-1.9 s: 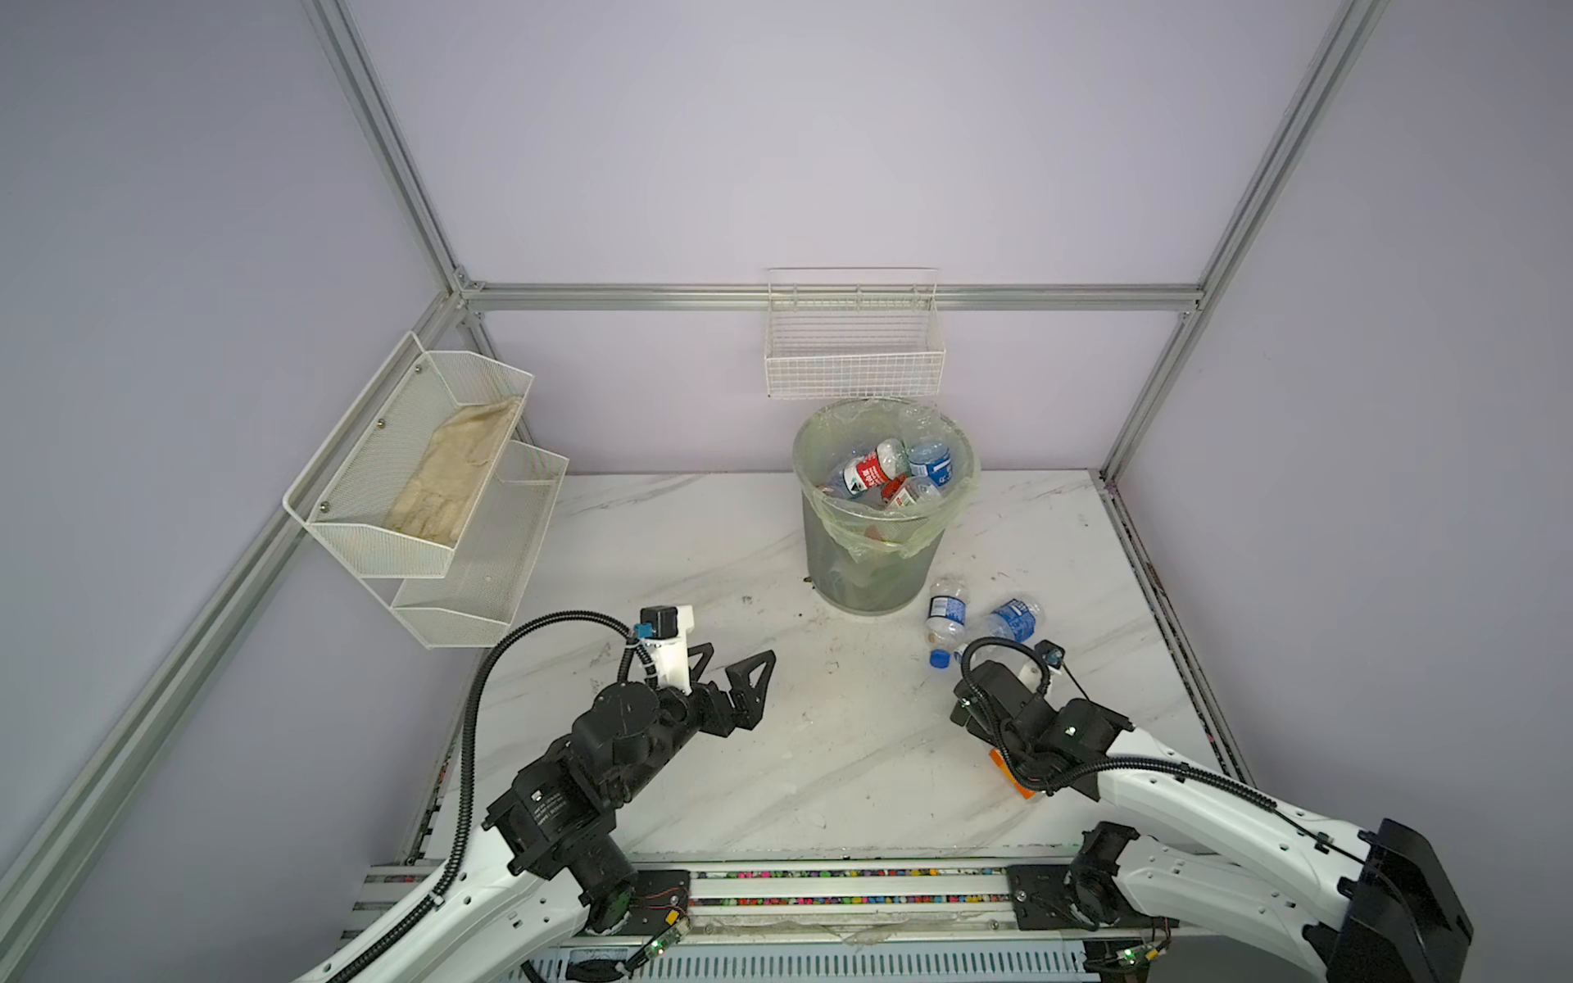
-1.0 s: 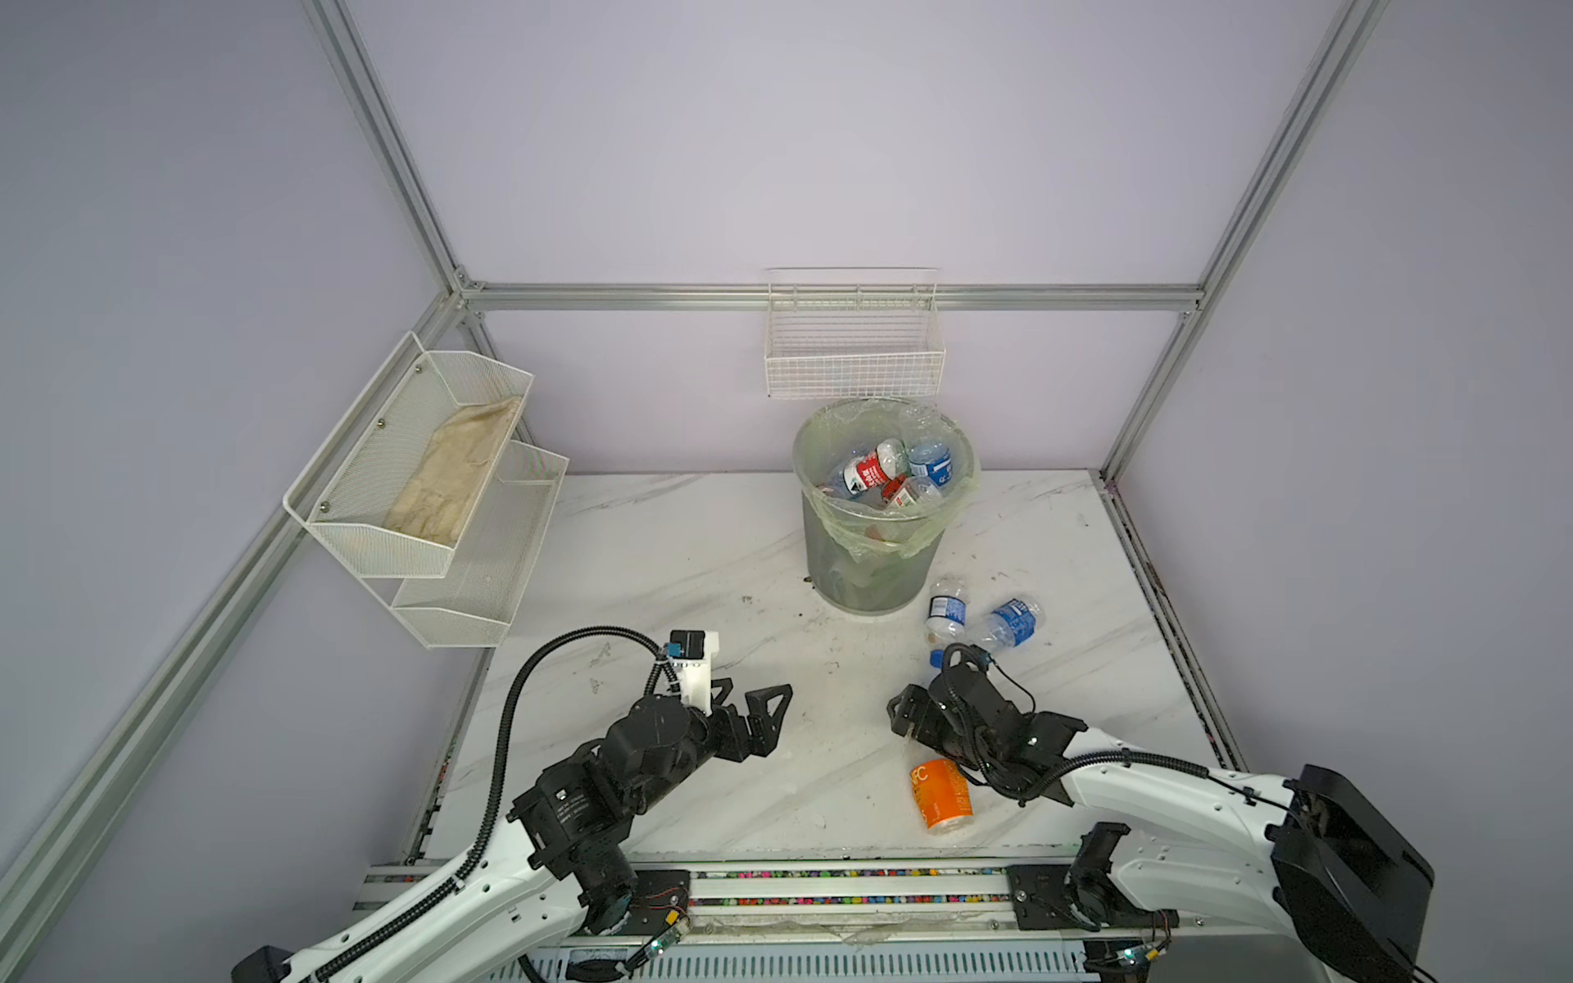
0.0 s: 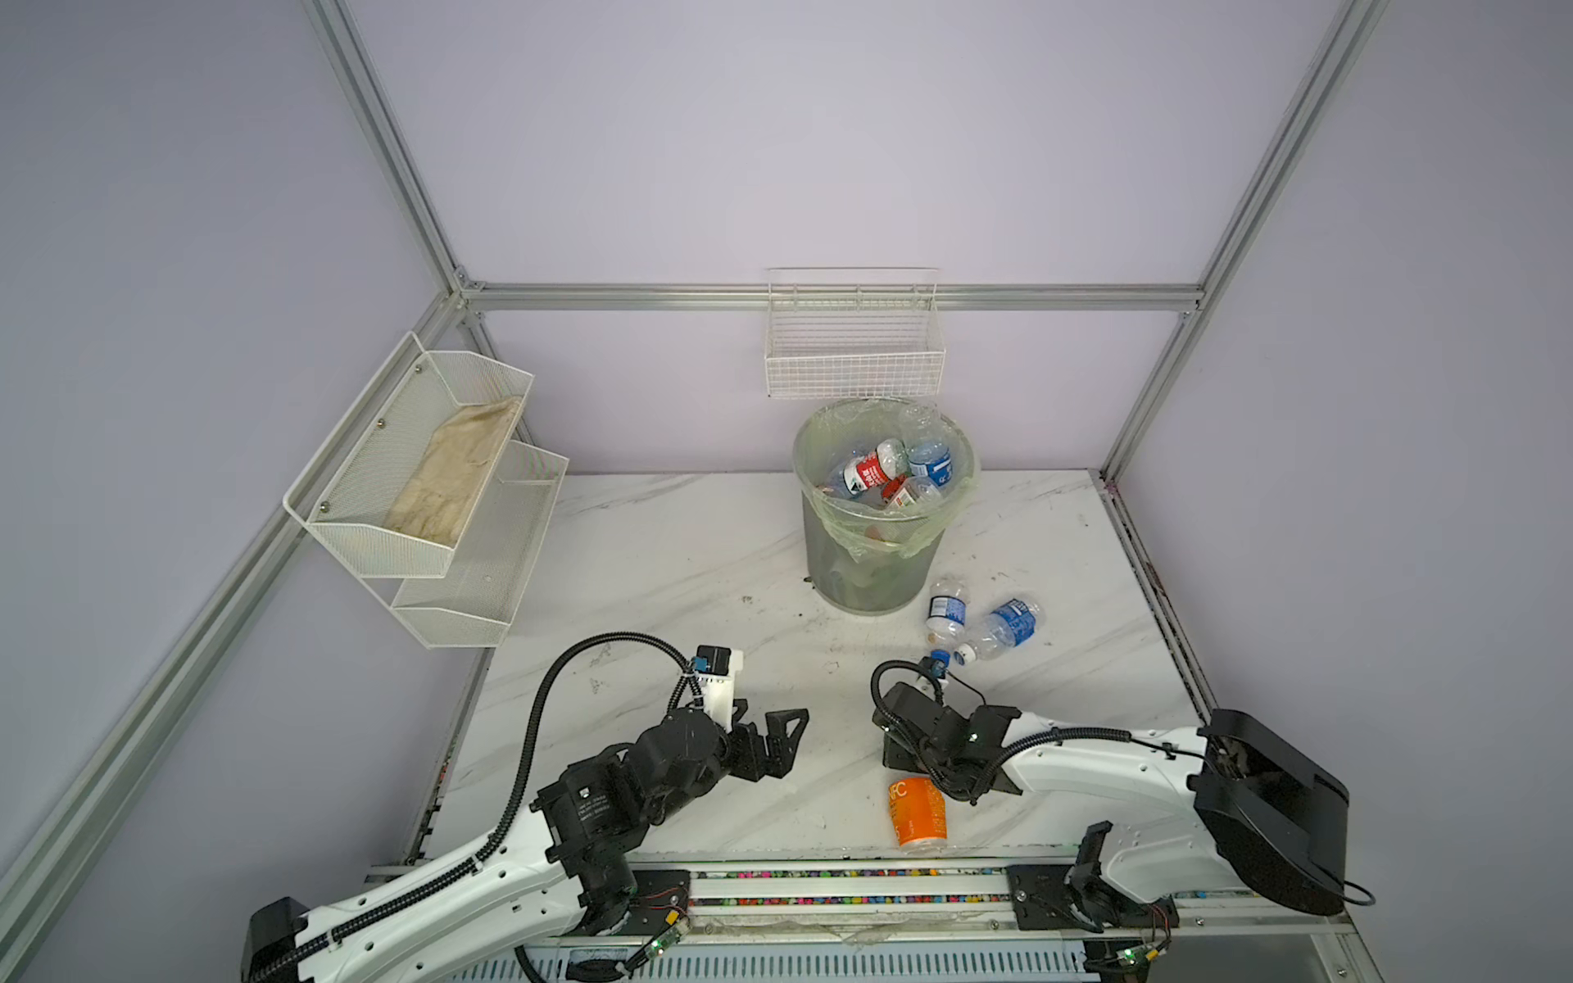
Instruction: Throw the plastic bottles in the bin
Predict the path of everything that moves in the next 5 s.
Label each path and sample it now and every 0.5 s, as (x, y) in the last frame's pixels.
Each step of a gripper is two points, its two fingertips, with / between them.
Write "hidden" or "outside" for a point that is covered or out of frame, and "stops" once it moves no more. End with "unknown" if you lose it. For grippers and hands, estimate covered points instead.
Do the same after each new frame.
orange-label juice bottle: (914, 796) (903, 787) (908, 743) (942, 652) (934, 530) (909, 462) (860, 474) (841, 479) stops
robot's right gripper: (887, 737)/(921, 742) (886, 730)/(914, 734) (878, 661)/(905, 666) (972, 570)/(994, 579) (1023, 494)/(1046, 510) (903, 319)/(954, 345) (873, 405)/(937, 421) (939, 452)/(1002, 473) (1011, 551)/(1068, 591) (982, 597)/(1036, 635) (985, 607)/(1035, 646)

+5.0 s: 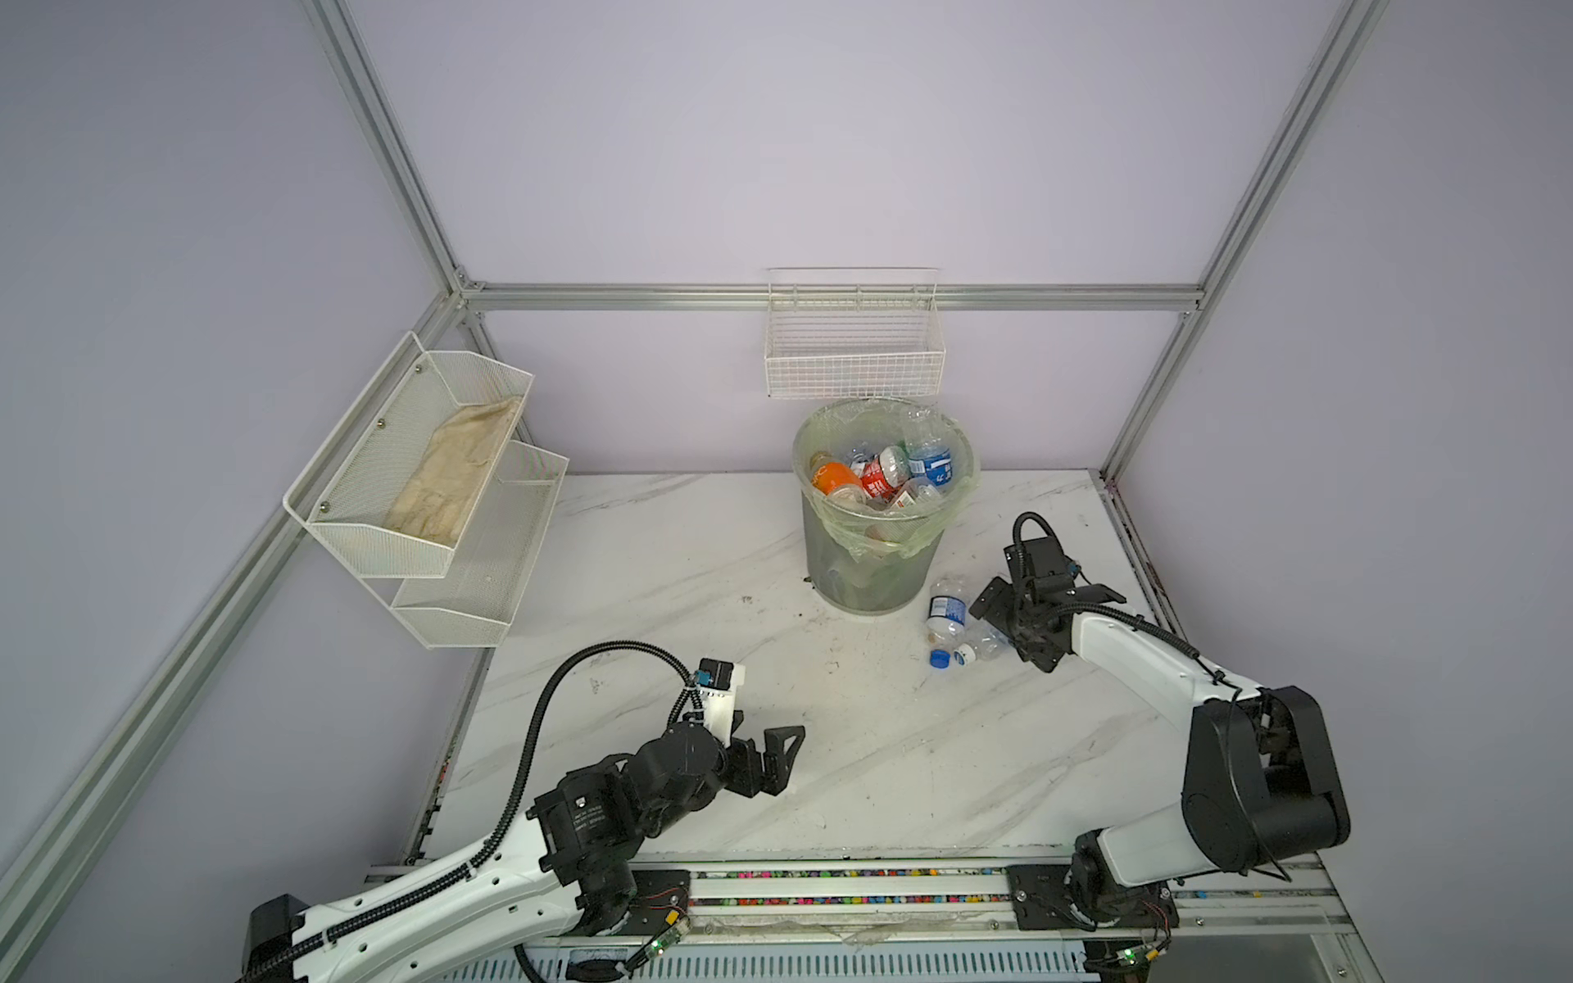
blue-label bottle with white cap: (1003, 627) (1004, 633) (1008, 654) (1015, 607) (1027, 565) (1041, 531) (1017, 547) (973, 570) (895, 602) (863, 555) (873, 462)
robot's right gripper: (985, 607)/(1034, 646) (980, 619)/(1025, 658) (989, 640)/(1014, 663) (993, 598)/(1014, 618) (1004, 560)/(1022, 576) (1015, 530)/(1029, 540) (1011, 537)/(1024, 546) (950, 570)/(965, 575) (871, 602)/(891, 604) (838, 557)/(864, 560) (841, 459)/(877, 463)

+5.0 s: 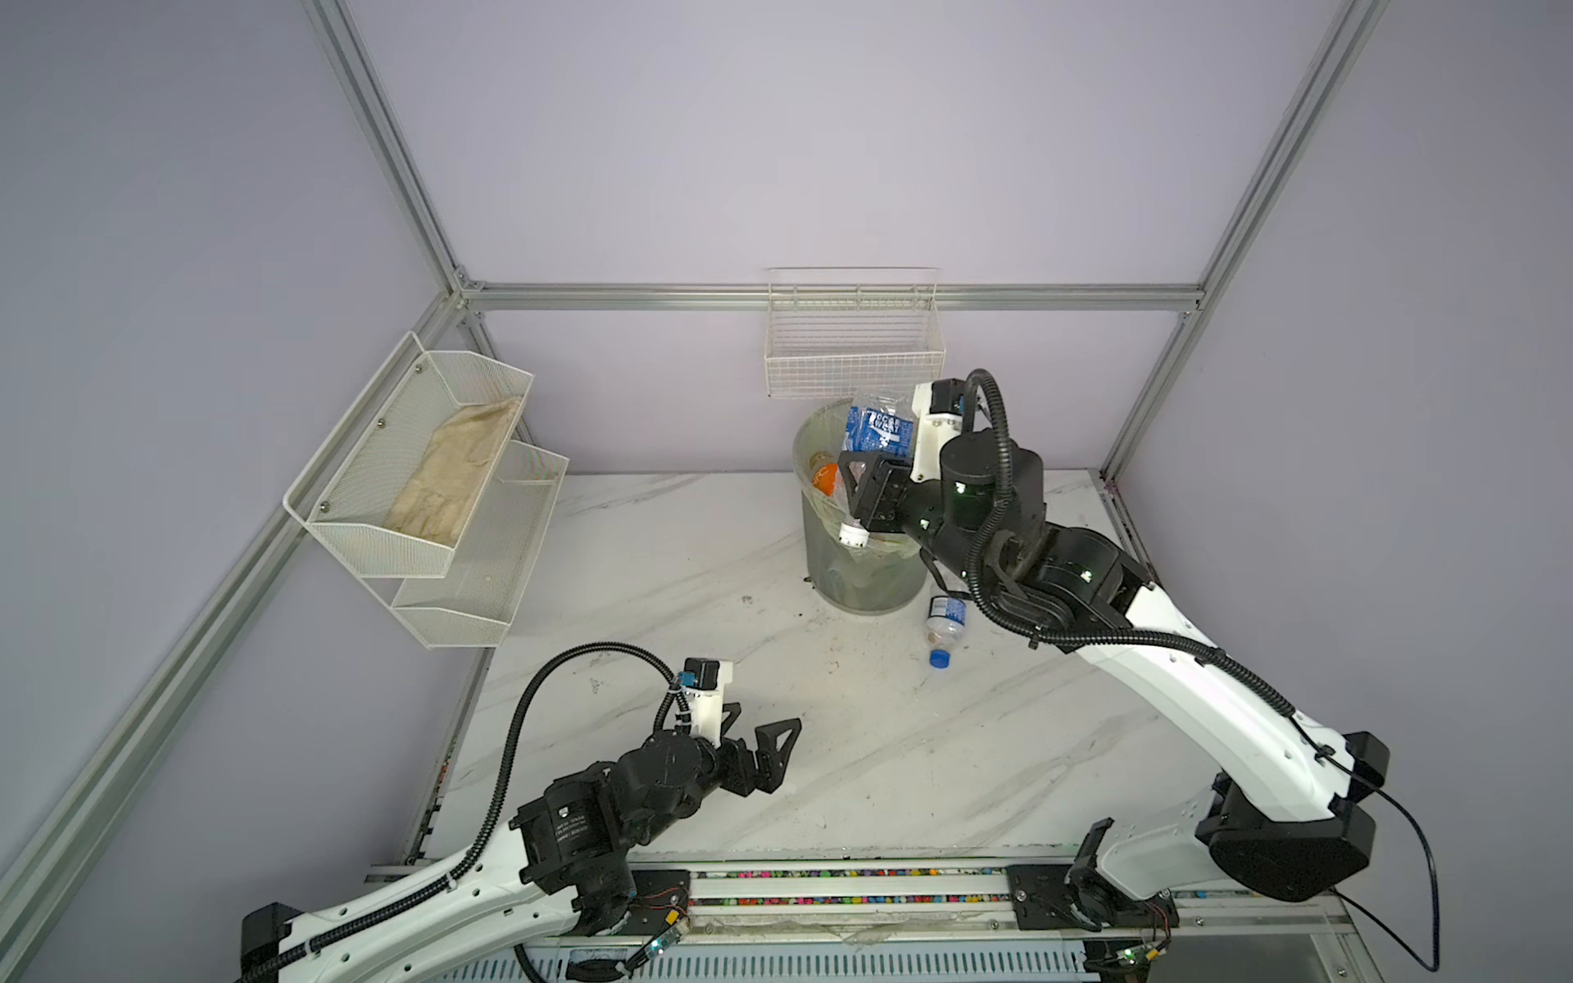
blue-label bottle with white cap: (873, 462) (880, 438) (887, 427) (863, 448) stops
robot's left gripper: (742, 708)/(799, 724) (730, 712)/(787, 728) (729, 712)/(786, 729) (723, 716)/(781, 732) (727, 721)/(786, 736) (771, 730)/(831, 753) (851, 709)/(912, 736) (896, 693)/(958, 721) (908, 667)/(968, 688) (916, 647)/(974, 666) (930, 615)/(987, 632)
robot's right gripper: (841, 459)/(877, 463) (853, 437)/(893, 439) (873, 396)/(912, 402) (833, 417)/(896, 424) (922, 421)/(991, 435) (1001, 535)/(1063, 554) (1081, 552)/(1145, 580) (1109, 608)/(1177, 639) (1128, 613)/(1193, 646) stops

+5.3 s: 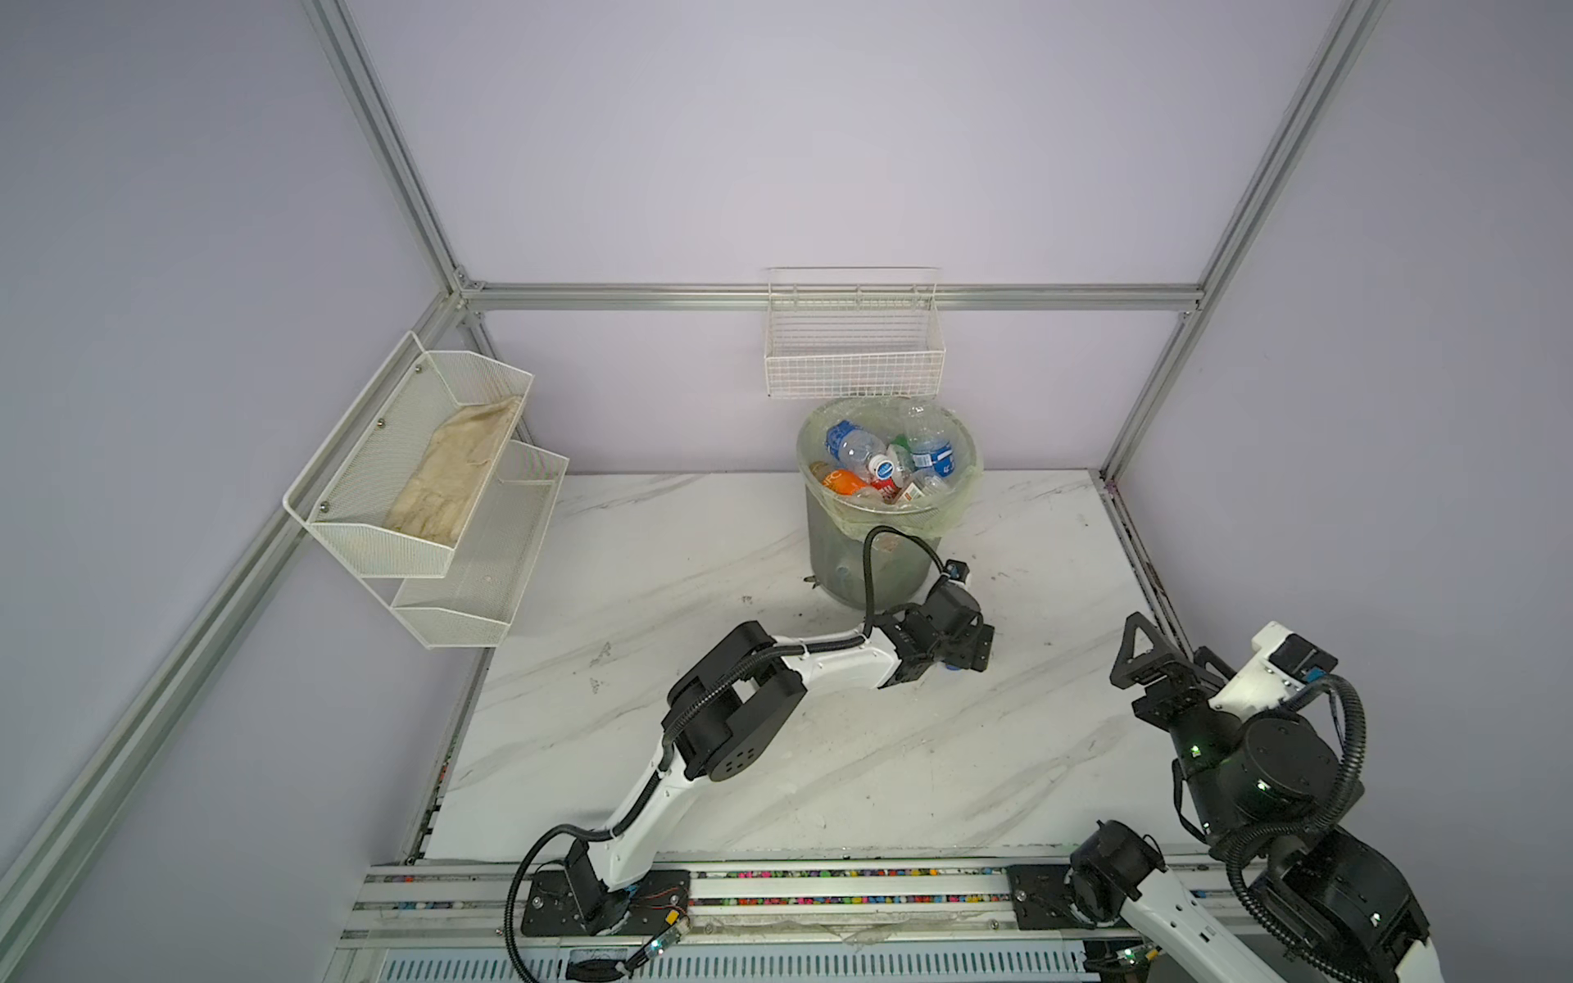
clear bottle with blue cap: (954, 624) hidden hidden hidden (900, 595) (826, 558) (780, 544) (788, 511) (849, 434) (917, 399) (932, 441)
robot's left gripper: (936, 619)/(989, 635) (941, 630)/(978, 642) (942, 639)/(965, 646) (933, 666)/(957, 680) (890, 614)/(918, 632) (820, 578)/(852, 596) (756, 561)/(791, 576) (783, 545)/(816, 559) (825, 476)/(856, 489) (849, 420)/(918, 449) (787, 421)/(866, 446)

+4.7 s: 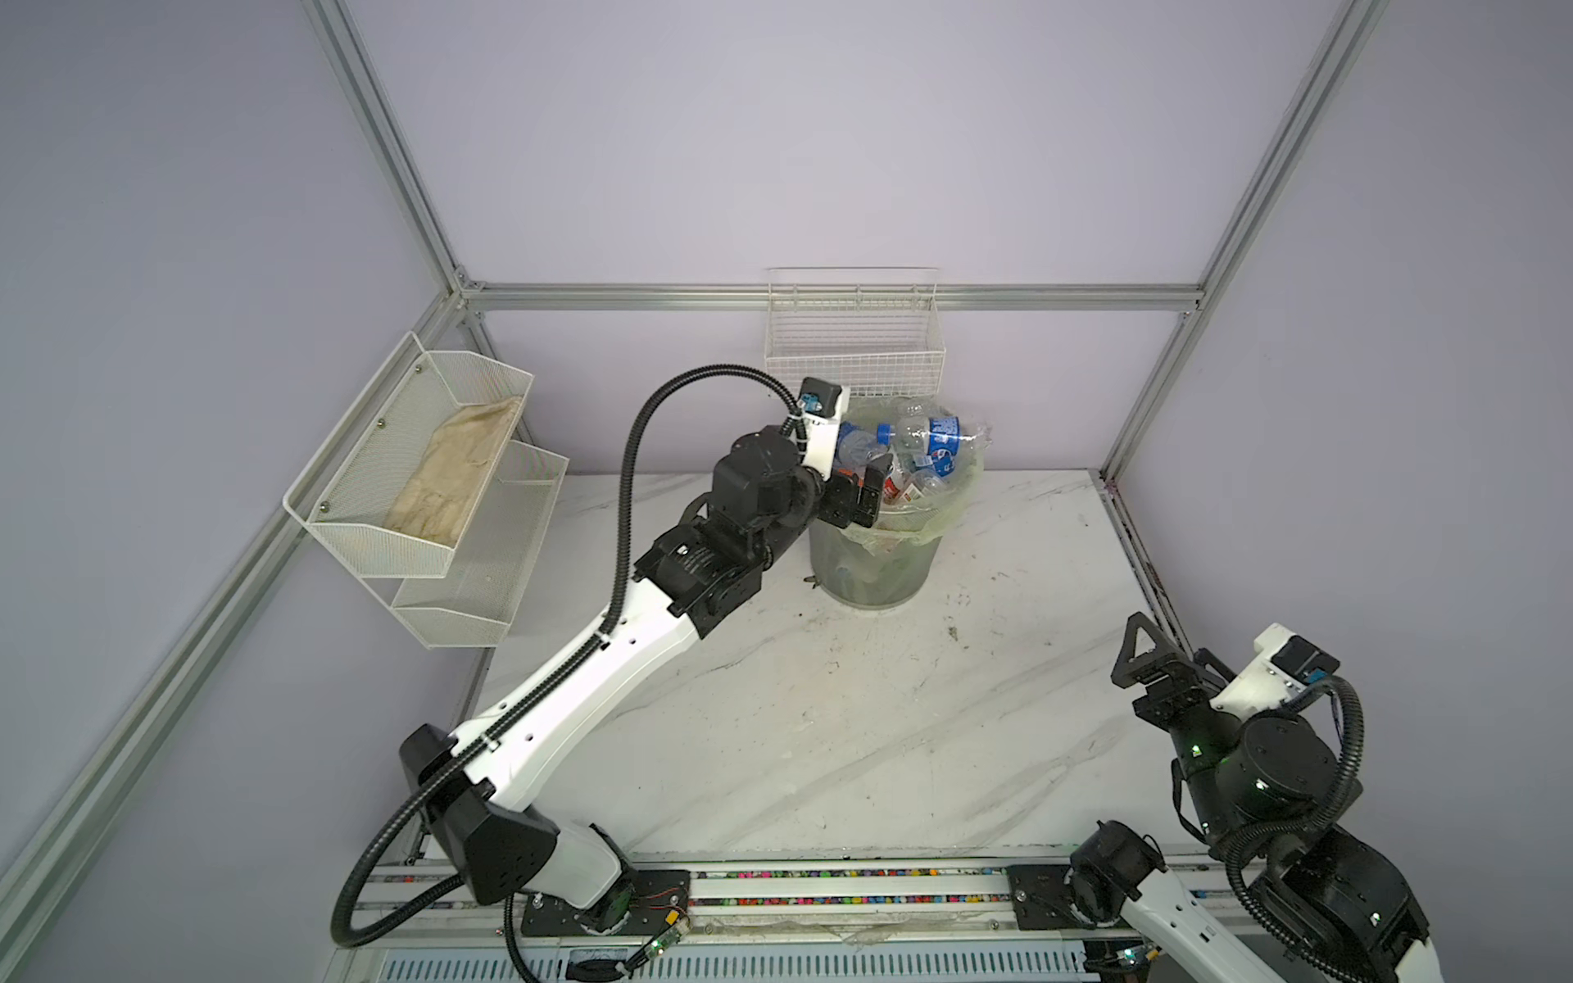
robot's left gripper: (816, 430)/(889, 458) (792, 445)/(868, 470) (775, 477)/(848, 502) (714, 518)/(790, 536) (645, 556)/(725, 561) (612, 606)/(690, 602) (591, 640)/(666, 628) (583, 655)/(656, 639) (579, 652)/(648, 636) stops
robot's right gripper: (1131, 615)/(1194, 650) (1123, 613)/(1188, 647) (1118, 611)/(1183, 645) (1102, 609)/(1170, 639) (999, 600)/(1067, 608) (1012, 602)/(1082, 616) (1033, 611)/(1102, 632) (1013, 609)/(1084, 625) (1003, 629)/(1072, 644) (993, 619)/(1061, 633) (1009, 606)/(1076, 626)

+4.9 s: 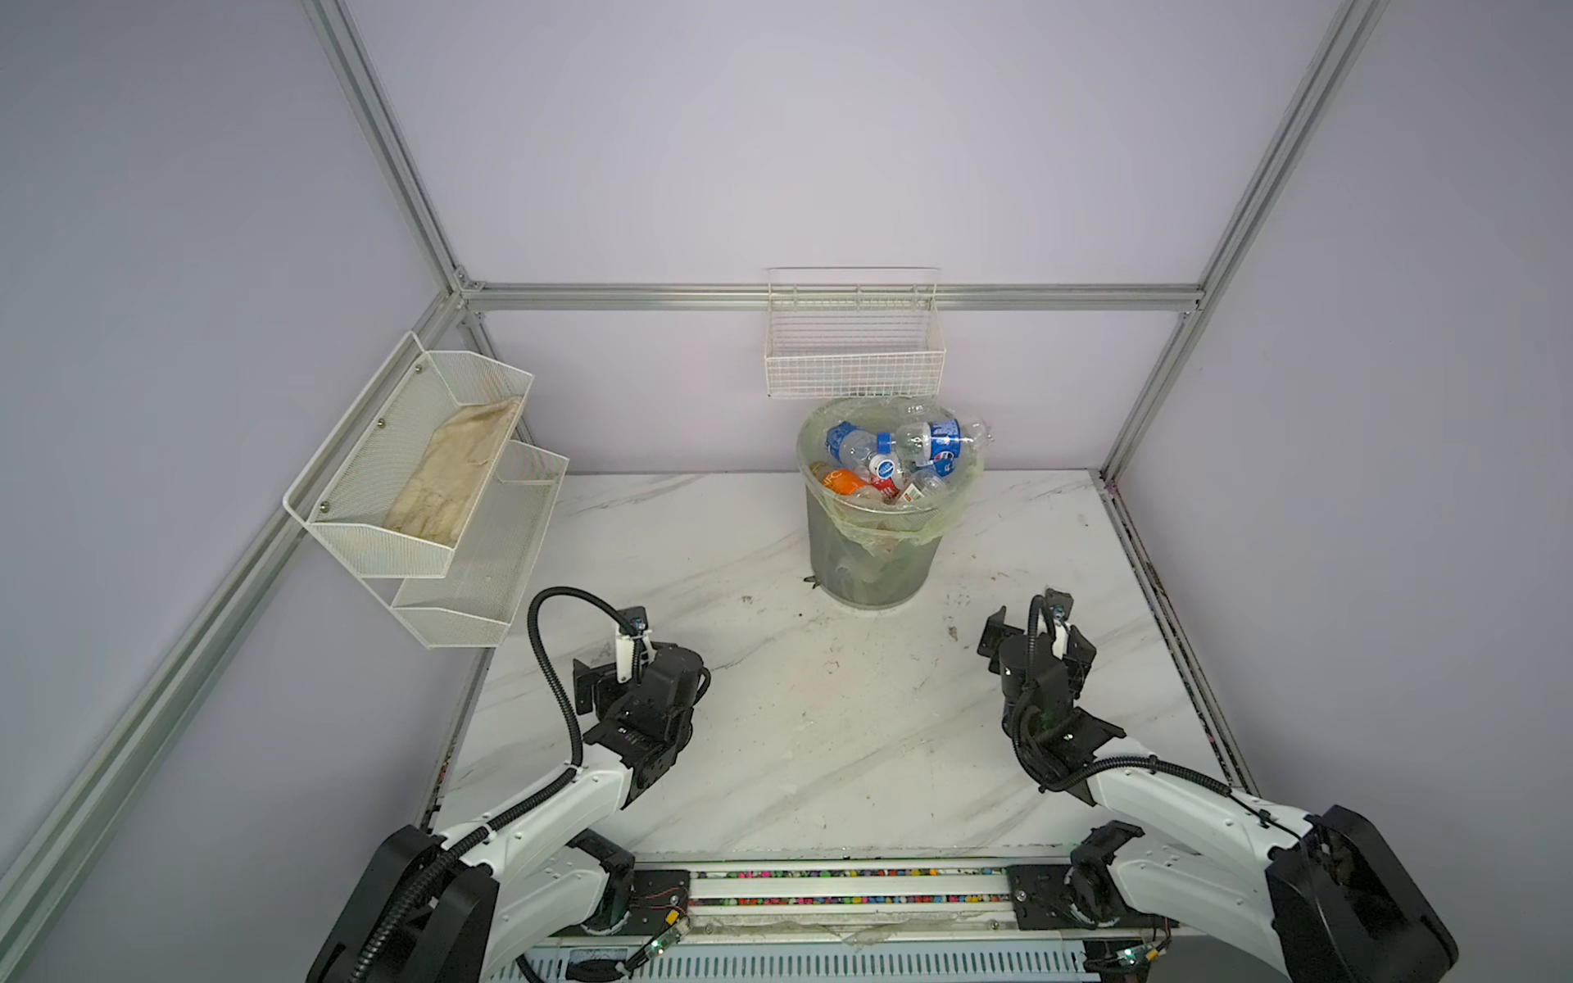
robot's left gripper: (576, 661)/(642, 644) (576, 654)/(642, 634) (590, 643)/(654, 629) (590, 627)/(655, 609) (586, 624)/(650, 603) (575, 628)/(639, 602) (547, 650)/(610, 613) (533, 666)/(592, 621) (539, 659)/(600, 616) (547, 651)/(610, 612) (554, 646)/(619, 614)
robot's right gripper: (1005, 610)/(1073, 628) (1008, 604)/(1074, 624) (995, 592)/(1059, 608) (983, 574)/(1046, 588) (989, 563)/(1051, 580) (1011, 566)/(1072, 588) (1036, 573)/(1093, 603) (1061, 589)/(1115, 627) (1020, 551)/(1079, 578) (980, 544)/(1039, 556) (980, 557)/(1039, 566)

